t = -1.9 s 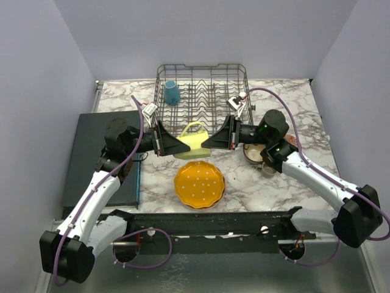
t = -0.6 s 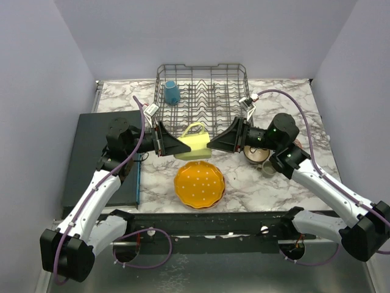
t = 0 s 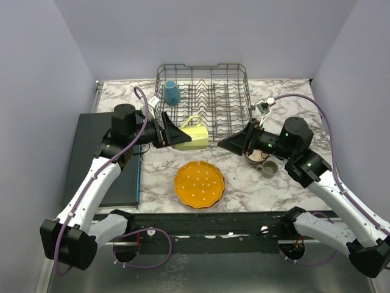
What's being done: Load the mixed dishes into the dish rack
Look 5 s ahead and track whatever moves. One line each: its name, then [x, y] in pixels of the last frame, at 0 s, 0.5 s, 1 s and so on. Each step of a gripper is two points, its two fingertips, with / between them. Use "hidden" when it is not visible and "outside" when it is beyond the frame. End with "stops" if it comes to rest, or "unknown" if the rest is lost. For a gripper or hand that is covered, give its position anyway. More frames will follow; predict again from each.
yellow-green mug: [190, 136] [180, 120] [175, 111] [173, 110] [172, 108] stops
robot's left gripper: [181, 140]/[190, 137] [168, 122]/[183, 120] [160, 110]/[178, 111] [160, 107]/[176, 112] [160, 103]/[175, 110] [161, 104]/[175, 111] [160, 103]/[175, 110] [161, 103]/[175, 110] [161, 103]/[175, 110] [160, 103]/[175, 110] [159, 101]/[175, 109]
robot's right gripper: [218, 143]/[221, 141] [221, 145]/[225, 143] [224, 150]/[229, 148] [228, 156]/[232, 153] [228, 159]/[233, 156] [228, 160]/[232, 157] [227, 162]/[232, 159] stops

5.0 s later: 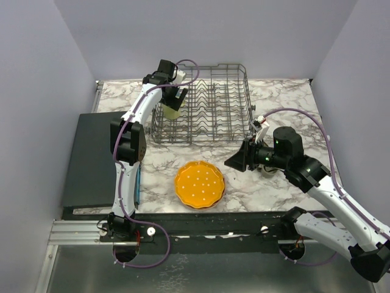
robot's left gripper: [159, 101]/[175, 109] [158, 96]/[175, 104] [167, 93]/[185, 103] [175, 90]/[195, 98] [168, 114]/[189, 119] [171, 136]/[192, 142] [174, 151]/[193, 158] [170, 152]/[189, 159] stops
robot's right gripper: [225, 162]/[231, 159] [226, 163]/[233, 160] [232, 161]/[241, 158] [240, 158]/[251, 157] [247, 159]/[261, 159] [248, 159]/[263, 160] [246, 158]/[261, 158] [245, 153]/[259, 153] [240, 151]/[252, 151] [242, 153]/[251, 152] [248, 153]/[258, 153]

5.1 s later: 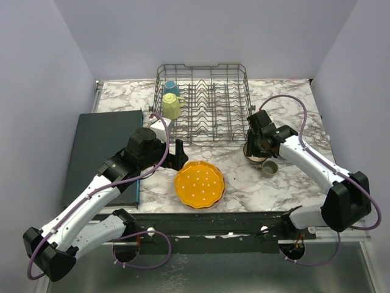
small grey cup: [269, 169] [269, 169] [269, 169] [269, 169] [269, 169] [267, 172] [262, 171] [253, 168] [243, 161] [234, 156] [226, 156]
robot's left gripper: [168, 151]/[188, 157] [168, 150]/[187, 157] [168, 150]/[187, 157] [168, 150]/[187, 157] [168, 150]/[187, 157] [168, 150]/[187, 157] [168, 150]/[187, 157] [170, 152]/[189, 159] [179, 154]/[197, 160] [197, 153]/[209, 156] [206, 154]/[212, 162]
robot's right gripper: [249, 155]/[259, 156] [254, 165]/[264, 167] [259, 166]/[269, 169] [259, 167]/[269, 170] [262, 170]/[264, 170] [262, 170]/[262, 170] [257, 169]/[257, 169] [250, 166]/[250, 166] [244, 161]/[244, 161] [235, 154]/[235, 154] [232, 154]/[232, 154]

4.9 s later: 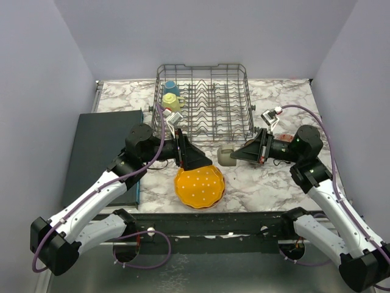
small grey cup: [227, 156] [223, 156] [209, 157] [205, 154] [206, 153] [206, 153] [206, 153] [207, 152] [207, 151] [201, 135] [191, 118]
robot's left gripper: [205, 154]/[212, 161] [206, 148]/[211, 161] [205, 145]/[210, 161] [203, 146]/[208, 163] [202, 146]/[208, 162] [200, 145]/[208, 161] [201, 146]/[208, 160] [203, 149]/[208, 159] [202, 148]/[207, 158] [193, 134]/[202, 142] [178, 120]/[192, 125]
robot's right gripper: [232, 154]/[232, 154] [228, 153]/[228, 153] [212, 154]/[212, 154] [210, 151]/[210, 151] [211, 150]/[211, 150] [211, 151]/[211, 151] [211, 151]/[211, 151] [211, 150]/[211, 150] [216, 151]/[215, 152] [225, 151]/[227, 152] [226, 155]/[229, 155]

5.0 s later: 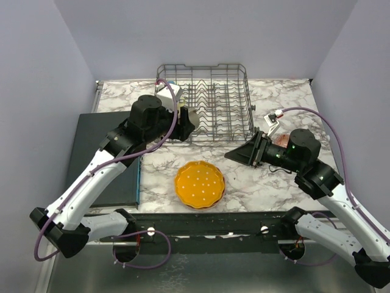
small grey cup: [191, 118] hidden hidden [169, 122] [168, 123] stops
robot's left gripper: [179, 121]/[193, 126] [172, 119]/[186, 123] [163, 118]/[176, 121] [163, 121]/[176, 124] [161, 122]/[174, 125] [159, 122]/[172, 125] [160, 123]/[173, 126] [160, 125]/[172, 128] [160, 124]/[172, 127] [157, 123]/[174, 128] [157, 120]/[176, 125]
robot's right gripper: [226, 154]/[229, 155] [229, 157]/[232, 157] [229, 160]/[233, 160] [229, 161]/[233, 161] stops

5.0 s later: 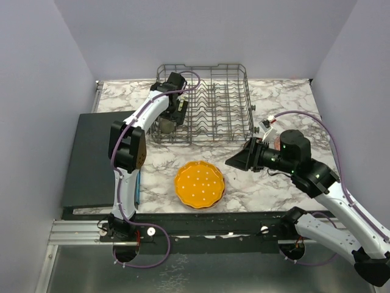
brown bowl with cream interior: [256, 151] [256, 151] [256, 151] [256, 151] [256, 151] [256, 151] [256, 151] [255, 151] [255, 151] [255, 150] [247, 153]
robot's left gripper: [157, 120]/[176, 125] [166, 116]/[186, 121] [169, 125]/[189, 129] [175, 132]/[194, 135] [179, 140]/[197, 143] [180, 140]/[197, 143] [179, 139]/[197, 143] [179, 139]/[197, 143] [180, 140]/[197, 144] [184, 144]/[200, 148] [188, 146]/[204, 151]
robot's right gripper: [226, 162]/[232, 162] [232, 159]/[239, 160] [242, 154]/[253, 155] [252, 155]/[266, 158] [257, 160]/[271, 163] [265, 153]/[277, 159] [262, 151]/[271, 156] [263, 156]/[269, 159] [266, 158]/[266, 158] [267, 156]/[267, 156] [255, 156]/[255, 156]

